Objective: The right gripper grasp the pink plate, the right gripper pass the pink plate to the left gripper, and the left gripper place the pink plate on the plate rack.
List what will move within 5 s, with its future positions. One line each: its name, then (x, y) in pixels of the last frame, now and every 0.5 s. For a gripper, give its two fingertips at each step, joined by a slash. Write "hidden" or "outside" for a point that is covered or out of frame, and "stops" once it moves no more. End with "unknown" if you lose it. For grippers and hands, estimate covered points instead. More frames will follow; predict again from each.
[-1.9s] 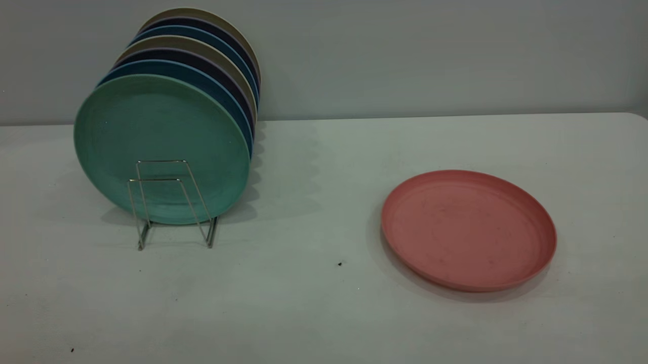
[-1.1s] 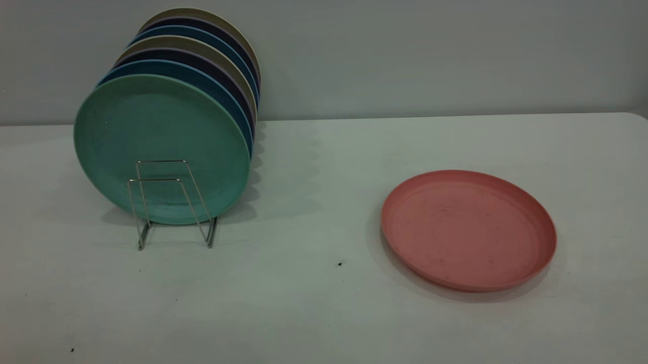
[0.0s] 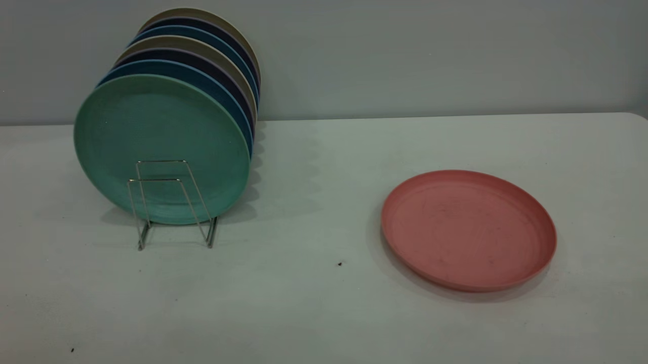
pink plate: (469, 230) (469, 230) (469, 230) (469, 230) (469, 230) (469, 230) (468, 232) (473, 231) (436, 224) (370, 229) (321, 217)
robot's left gripper: outside outside outside outside/(15, 57) outside/(15, 57) outside/(15, 58) outside/(15, 58) outside/(26, 52) (125, 141)/(148, 120) (187, 197)/(206, 174) (193, 195)/(210, 174)
robot's right gripper: outside outside outside (523, 178)/(547, 188) (549, 217)/(571, 229) (549, 224)/(570, 235) (535, 234)/(551, 244) (545, 234)/(546, 235) (521, 210)/(522, 211) (452, 216)/(453, 217) (417, 198)/(418, 199)

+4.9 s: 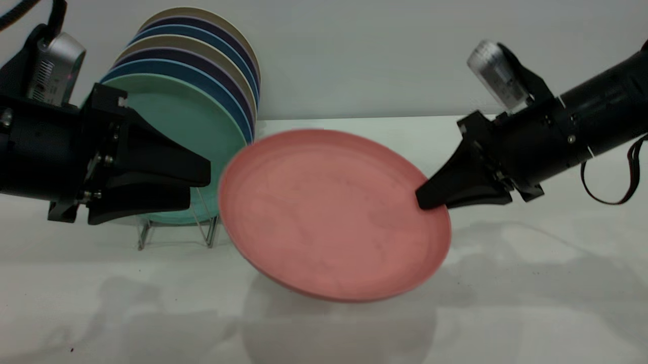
pink plate: (334, 215) (250, 223) (236, 221) (216, 243) (193, 230) (140, 172) (113, 104) (102, 76) (108, 93) (118, 121) (130, 142)
robot's left gripper: (193, 197)/(210, 175) (195, 191)/(210, 170) (199, 187)/(204, 180) (185, 205)/(191, 200) (172, 189)/(179, 186) (124, 94)/(128, 98) (112, 2)/(111, 12) (119, 19)/(117, 28) (128, 25)/(126, 35) (147, 67)/(145, 76) (156, 101)/(155, 109)
robot's right gripper: (421, 202)/(422, 203) (348, 200)/(349, 200) (335, 193)/(343, 196) (385, 171)/(409, 187) (477, 163)/(493, 184) (498, 178)/(520, 193) (499, 178)/(520, 193) (498, 179)/(519, 194) (500, 183)/(521, 197) stops

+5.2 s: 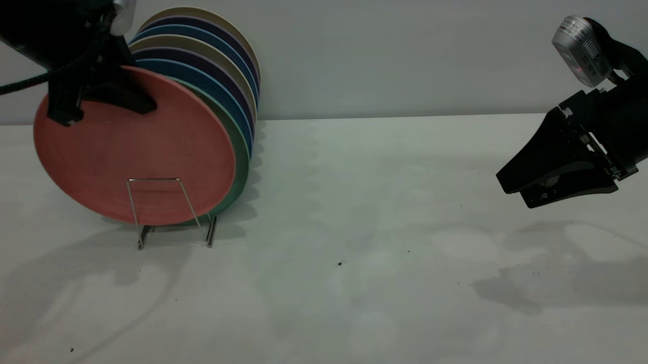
pink plate: (135, 146) (150, 163) stops
robot's left gripper: (160, 97)/(158, 105) (163, 87)/(160, 113) (156, 18)/(154, 46) (116, 52)/(136, 46) outside/(14, 45) outside outside outside outside stops
robot's right gripper: (502, 184)/(521, 198) (502, 185)/(522, 198) (502, 185)/(521, 198) (489, 162)/(508, 183) (596, 200)/(631, 212) outside outside outside outside outside outside

